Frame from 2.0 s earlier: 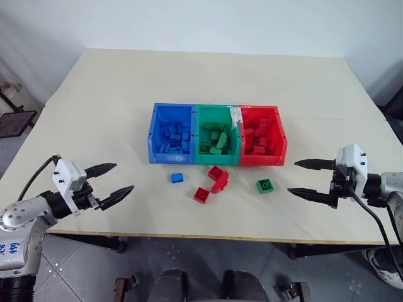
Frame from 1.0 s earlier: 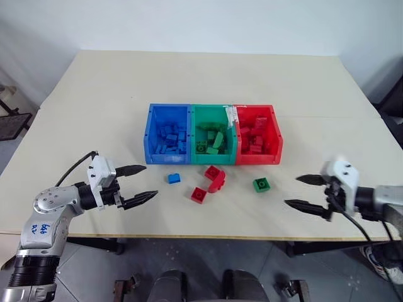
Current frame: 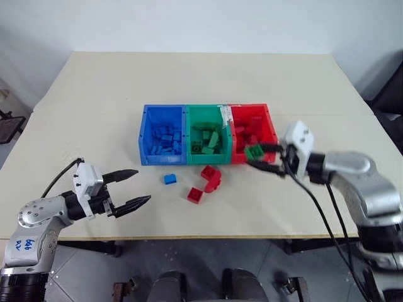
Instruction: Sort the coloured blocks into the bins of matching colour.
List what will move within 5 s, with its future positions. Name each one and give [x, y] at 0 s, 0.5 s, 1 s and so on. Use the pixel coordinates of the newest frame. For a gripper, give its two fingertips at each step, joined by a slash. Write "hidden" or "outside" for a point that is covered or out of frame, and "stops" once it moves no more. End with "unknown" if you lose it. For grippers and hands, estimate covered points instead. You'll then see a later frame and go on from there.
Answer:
green square block: [254, 152] [211, 128] [201, 132] [202, 133] [203, 133] [202, 133] [201, 133] [198, 133] [199, 133] stops
long rounded red block: [213, 182] [214, 182] [215, 182] [216, 182] [216, 182] [215, 182] [222, 183] [222, 191] [236, 162] [249, 133] [248, 137]
left gripper: [139, 171]/[151, 196] [137, 169]/[150, 194] [135, 169]/[147, 195] [130, 174]/[140, 200] [126, 181]/[135, 208] [125, 184]/[137, 213] [123, 181]/[137, 208] [125, 177]/[139, 204] [128, 174]/[141, 201] [132, 171]/[144, 198] [128, 174]/[140, 201]
right gripper: [254, 146]/[246, 162] [220, 117]/[207, 137] [243, 139]/[233, 165] [268, 175]/[264, 201] [236, 171]/[235, 200] [208, 173]/[213, 201] [217, 176]/[226, 203] [215, 179]/[223, 204] [233, 149]/[231, 172] [251, 119]/[240, 140] [268, 150]/[263, 173]

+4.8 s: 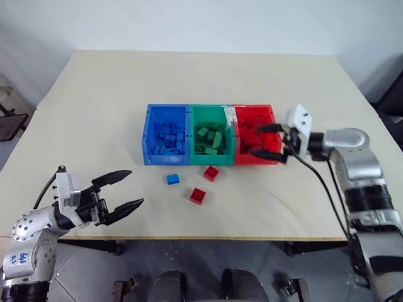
green square block: [203, 133] [200, 133] [199, 133] [199, 133] [200, 133] [198, 133] [200, 133] [199, 133] [198, 133] [196, 130] [196, 129]
long rounded red block: [250, 137] [246, 137] [245, 137] [246, 137] [247, 137] [245, 137] [245, 137] [243, 137] [242, 137] [239, 134] [239, 133]
red square block: [198, 196] [195, 196] [194, 196] [196, 195] [205, 189] [245, 131] [255, 121] [253, 120] [253, 120] [249, 118] [249, 117]
red square block: [211, 173] [208, 173] [208, 173] [207, 173] [209, 173] [207, 173] [209, 173] [208, 173] [208, 173] [206, 173] [241, 158]
green bin: [212, 135] [208, 135] [208, 135] [208, 135] [209, 135] [207, 135] [209, 135] [208, 135] [208, 135] [205, 132] [204, 131]
red bin: [256, 135] [253, 134] [252, 134] [252, 134] [253, 135] [251, 134] [253, 134] [252, 134] [252, 134] [248, 130] [248, 130]
left gripper: [132, 172]/[144, 199] [123, 177]/[133, 205] [125, 177]/[135, 206] [126, 177]/[137, 205] [127, 175]/[139, 203] [131, 172]/[142, 199] [133, 171]/[144, 198] [132, 173]/[142, 201] [131, 174]/[141, 202] stops
right gripper: [256, 129]/[248, 152] [287, 181]/[286, 205] [227, 185]/[228, 211] [189, 190]/[190, 212] [193, 187]/[194, 200] [245, 121]/[237, 132] [261, 128]/[254, 151] [270, 164]/[267, 189] [230, 171]/[223, 193] [207, 165]/[198, 183] [240, 151]/[230, 164]

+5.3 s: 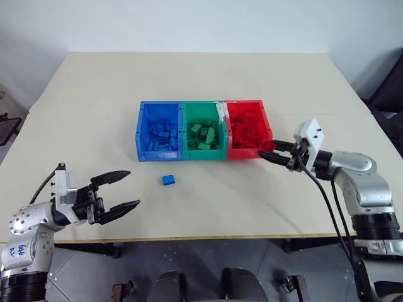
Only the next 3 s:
green square block: [196, 128] [200, 128] [199, 128] [199, 128] [204, 128] [207, 128] [210, 128]
long rounded red block: [239, 133] [242, 133] [242, 133] [242, 133] [248, 134] [251, 134] [254, 134]
red square block: [250, 117] [254, 117] [253, 116] [253, 116] [259, 117] [262, 118] [266, 118]
red square block: [267, 147] [248, 126] [249, 126] [249, 126] [255, 126] [258, 127] [261, 127]
small blue block: [168, 180] [171, 179] [171, 179] [171, 179] [179, 166] [186, 149] [193, 133]
blue bin: [160, 131] [163, 130] [163, 130] [163, 130] [169, 129] [172, 129] [176, 129]
green bin: [205, 130] [208, 130] [208, 130] [208, 130] [213, 130] [216, 130] [219, 130]
red bin: [248, 130] [252, 130] [251, 130] [251, 130] [257, 131] [260, 131] [263, 131]
left gripper: [131, 172]/[140, 201] [133, 171]/[143, 199] [133, 172]/[144, 200] [145, 171]/[160, 197] [164, 161]/[178, 180] [176, 147]/[186, 161] [187, 133]/[195, 141]
right gripper: [268, 141]/[257, 152] [249, 113]/[237, 131] [257, 145]/[253, 172] [285, 163]/[285, 191] [287, 161]/[286, 190] [289, 159]/[287, 188] [292, 157]/[289, 186]

